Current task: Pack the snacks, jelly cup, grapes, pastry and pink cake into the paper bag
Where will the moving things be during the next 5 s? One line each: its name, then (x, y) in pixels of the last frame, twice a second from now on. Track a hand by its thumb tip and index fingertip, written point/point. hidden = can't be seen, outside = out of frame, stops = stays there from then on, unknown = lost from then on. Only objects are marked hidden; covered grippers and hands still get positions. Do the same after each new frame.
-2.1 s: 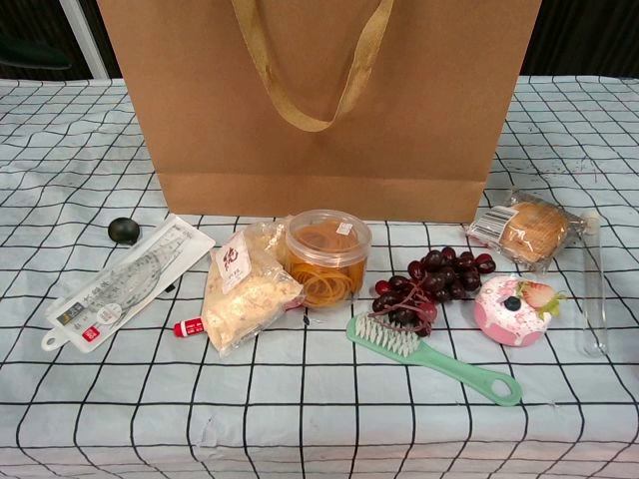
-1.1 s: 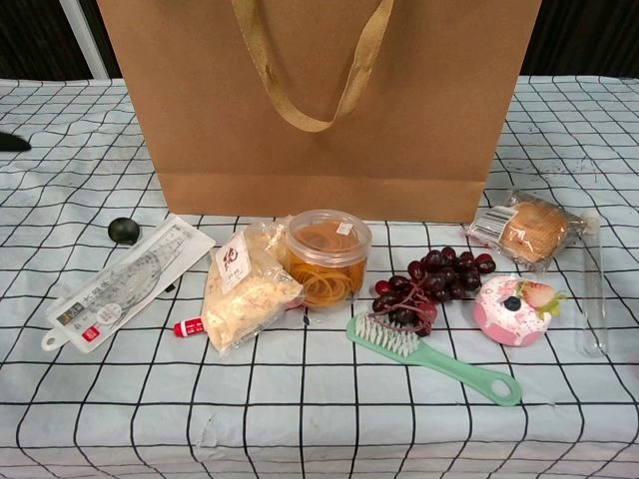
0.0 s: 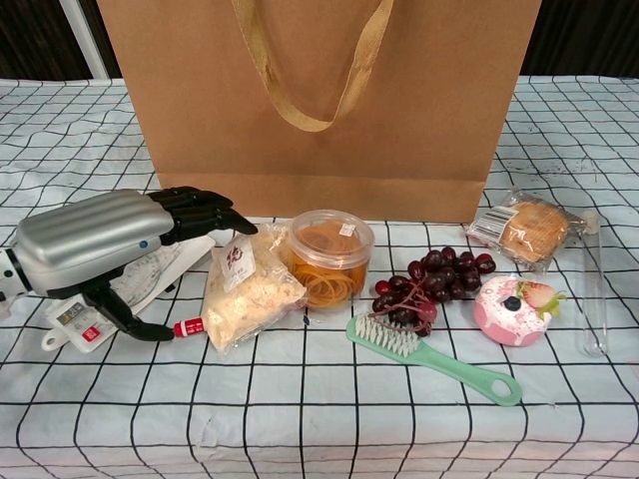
clear bag of snacks: (253, 284) (259, 287) (264, 287) (266, 287) (268, 279) (255, 219) (193, 36) hidden hidden hidden hidden
clear jar with orange contents: (330, 258) (336, 261) (341, 263) (344, 263) (349, 261) stops
red and white marker: (243, 315) (250, 312) (254, 310) (255, 309) stops
left robot hand: (171, 334)/(255, 231) (194, 325)/(271, 232) (208, 318)/(285, 234) (217, 313)/(295, 238) (224, 304)/(293, 247) (210, 249)/(274, 193) (132, 95)/(204, 23) outside outside outside outside

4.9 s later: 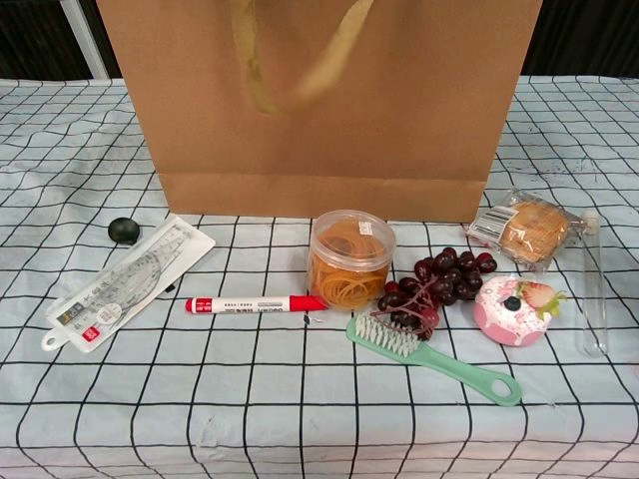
clear jar with orange contents: (351, 259) (351, 259) (351, 259) (351, 259) (351, 259) (353, 257) (361, 243) (371, 228) hidden hidden hidden
left robot hand: outside outside (101, 322)/(183, 200) (247, 301)/(332, 180) (323, 282)/(397, 184) (338, 295)/(399, 214) (346, 285)/(402, 208) (358, 270)/(411, 192) outside outside outside

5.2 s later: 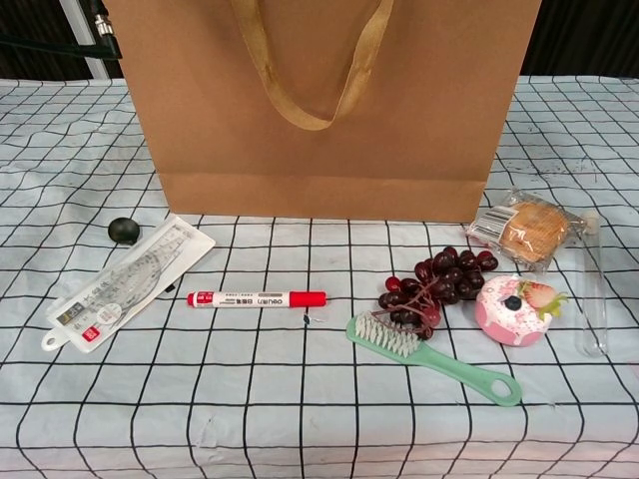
bunch of dark red grapes: (435, 289) (435, 289) (435, 289) (435, 289) (435, 289) (435, 289) (434, 289) (433, 280) (431, 263) (429, 237) (484, 123)
pink cake with strawberry: (514, 310) (514, 310) (514, 310) (514, 310) (514, 310) (515, 310) (516, 312) (521, 313) (528, 313) (523, 312) (523, 312)
right robot hand: outside outside outside (606, 258)/(536, 155) (490, 306)/(399, 219) (452, 316)/(370, 244) (444, 316)/(381, 266) (442, 309)/(388, 270) (444, 297)/(389, 259) (446, 273)/(387, 233) (500, 161)/(439, 119)

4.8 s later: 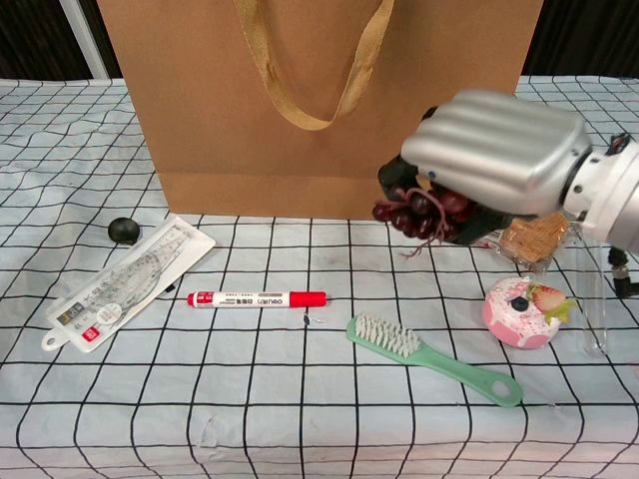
bunch of dark red grapes: (433, 202) (559, 4) hidden hidden hidden hidden hidden hidden hidden hidden hidden
right robot hand: (451, 239)/(389, 198) (574, 44)/(514, 0) outside outside outside outside outside outside outside (637, 174)/(564, 95) (624, 238)/(528, 163)

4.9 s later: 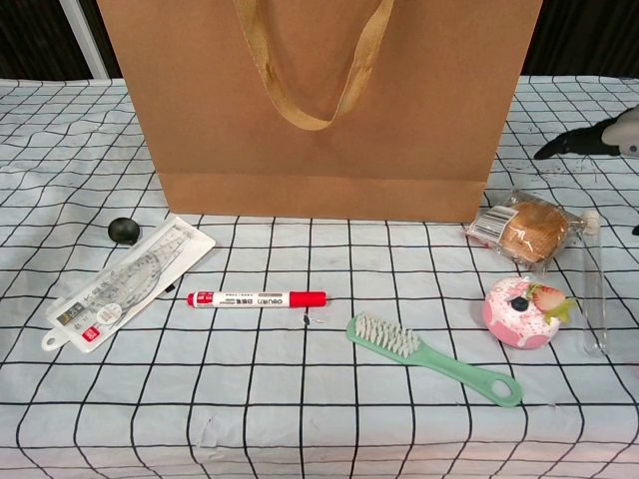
wrapped golden pastry: (525, 231) (525, 231) (525, 231) (527, 230) (552, 178) (633, 32) hidden hidden hidden hidden hidden
right robot hand: (634, 232)/(536, 157) (585, 262)/(496, 191) (557, 262)/(481, 206) (554, 254)/(494, 207) (555, 238)/(500, 188) outside outside outside outside outside outside

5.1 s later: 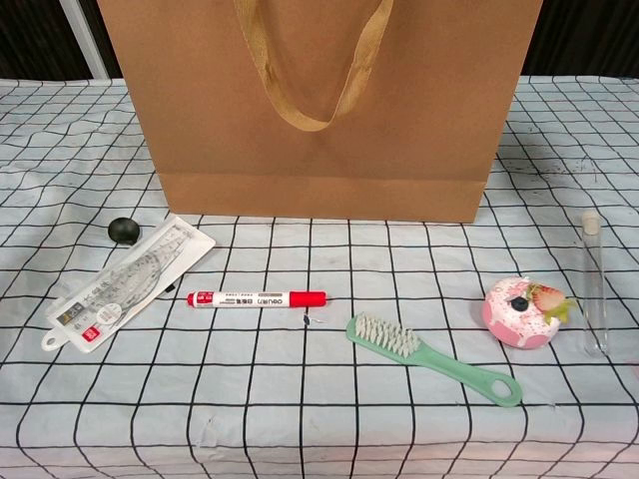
pink cake with strawberry: (523, 312) (523, 312) (523, 312) (523, 312) (523, 312) (520, 312) (520, 263) hidden hidden hidden hidden
right robot hand: outside (637, 200)/(633, 93) (607, 318)/(497, 211) (560, 324)/(470, 221) (555, 344)/(473, 245) (539, 345)/(479, 275) (530, 296)/(484, 237) outside outside outside outside

